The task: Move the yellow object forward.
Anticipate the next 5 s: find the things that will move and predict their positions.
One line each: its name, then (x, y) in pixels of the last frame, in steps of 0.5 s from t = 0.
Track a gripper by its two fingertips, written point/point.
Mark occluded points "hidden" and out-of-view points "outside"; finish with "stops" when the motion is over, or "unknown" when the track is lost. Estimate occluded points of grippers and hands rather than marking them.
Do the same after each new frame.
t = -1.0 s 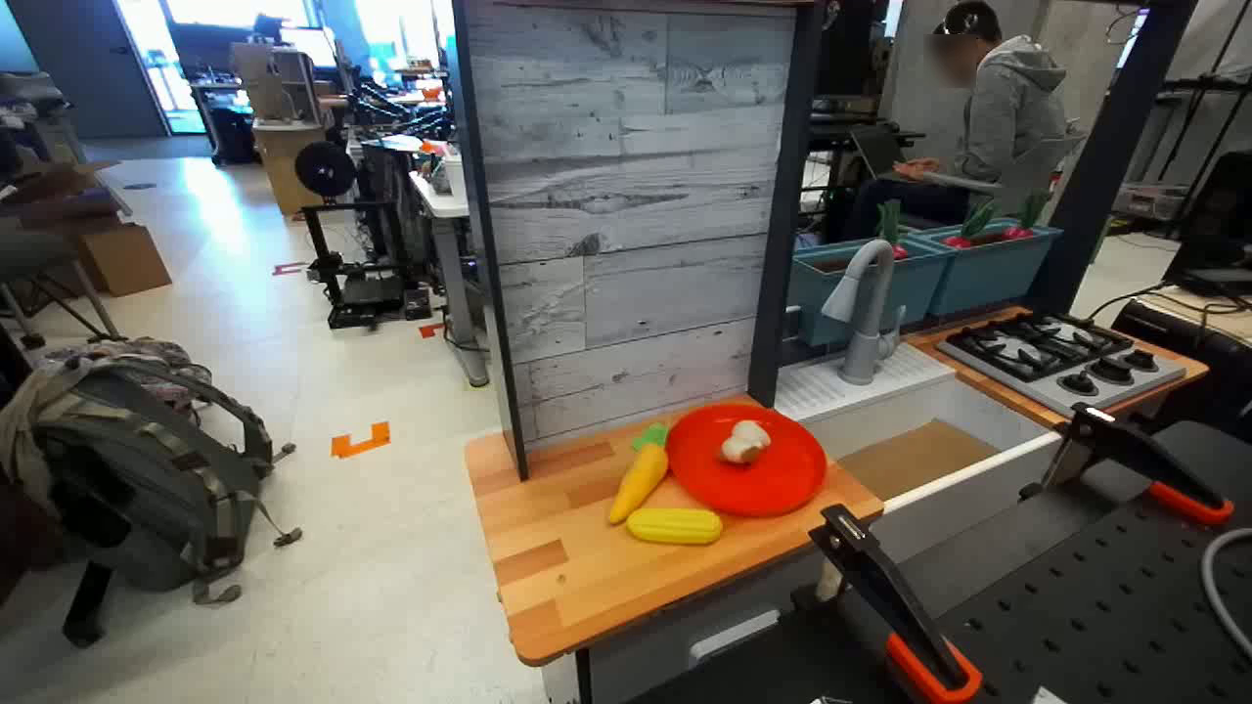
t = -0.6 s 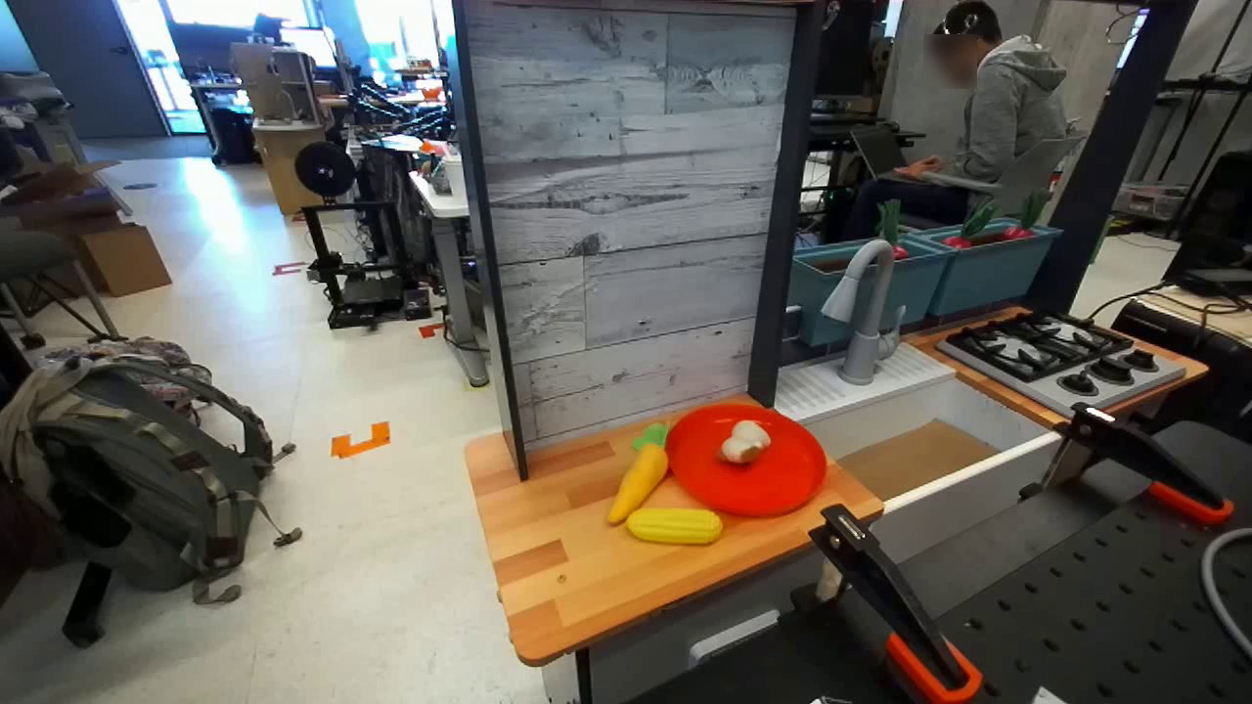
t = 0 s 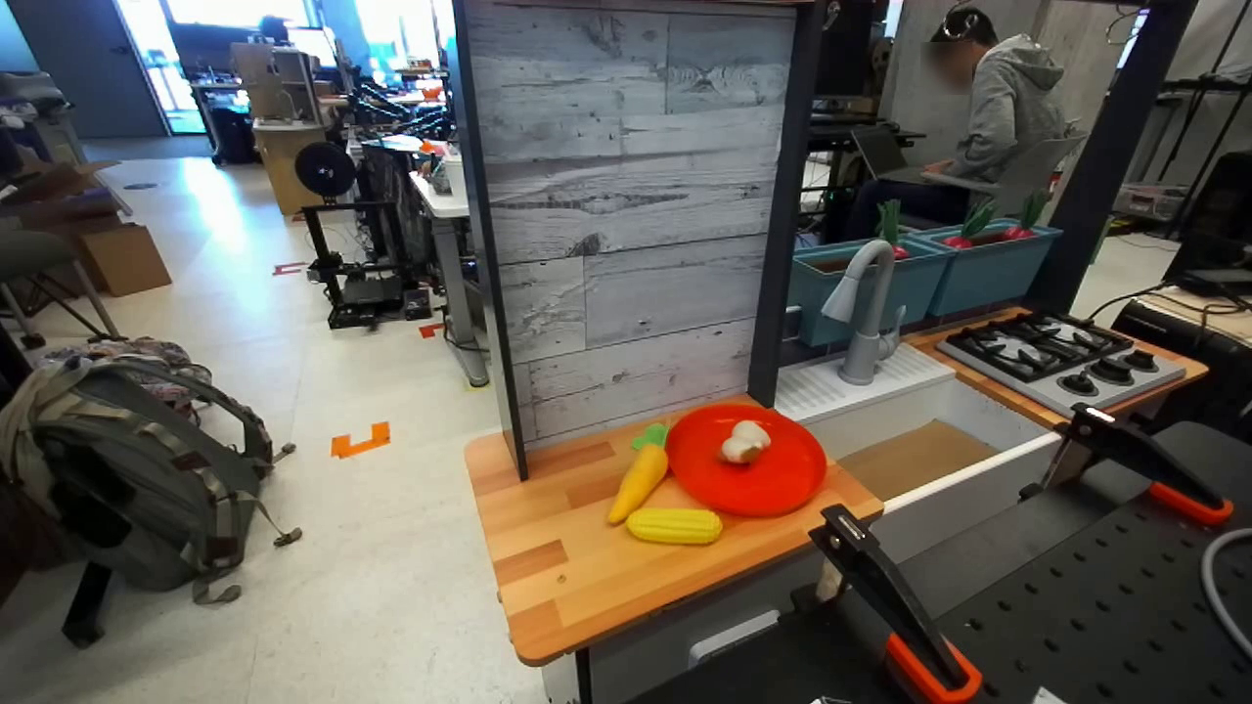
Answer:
yellow-orange toy carrot: (640, 473) (640, 473) (640, 473) (640, 473) (640, 473) (640, 473) (637, 474) (633, 475) (609, 475) (580, 475) (552, 475)
gripper: outside (828, 35)/(728, 6) (765, 224)/(671, 217) (711, 353)/(618, 354) (682, 408)/(594, 404) (698, 439)/(616, 439) (688, 461)/(609, 466) (663, 468)/(604, 474) (635, 473)/(622, 474) (595, 450)/(588, 451) (558, 462)/(551, 464)

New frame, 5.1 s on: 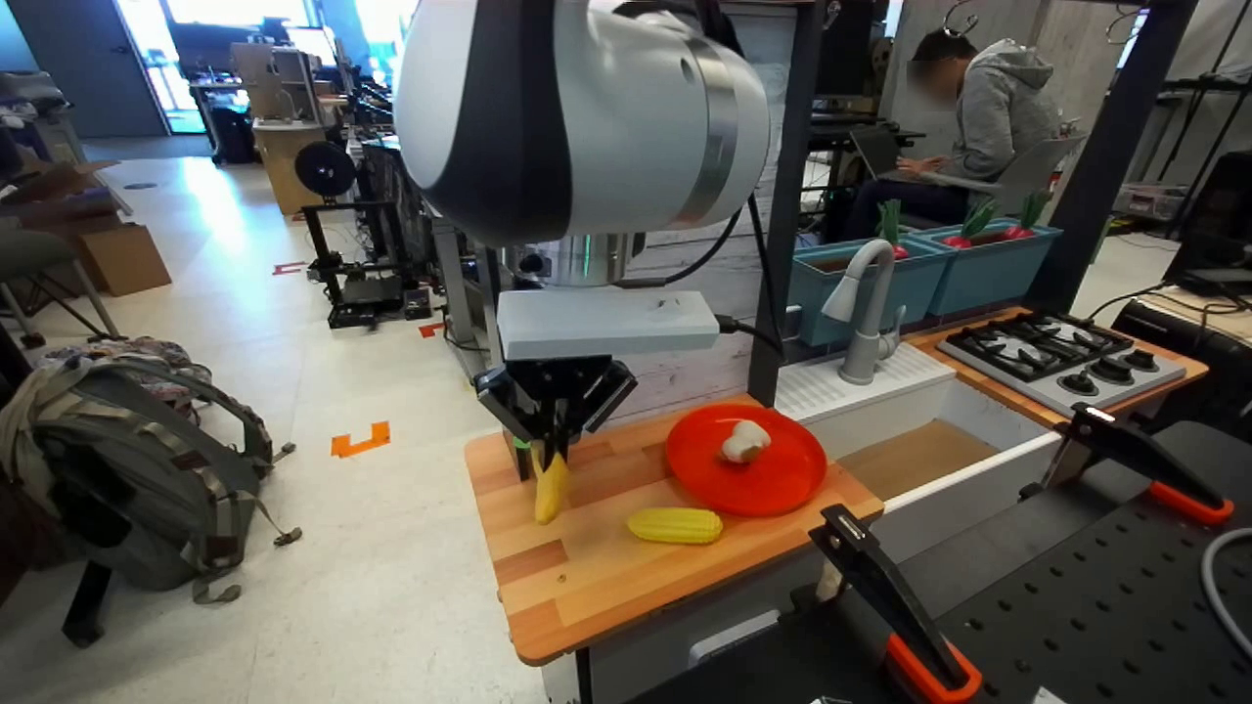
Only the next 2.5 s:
yellow-orange toy carrot: (548, 475) (556, 508) (572, 541) (582, 558) stops
gripper: (557, 466)/(549, 467) (564, 494)/(557, 496) (582, 529)/(575, 532) (609, 543)/(573, 561) (616, 506)/(535, 545) (600, 466)/(509, 511)

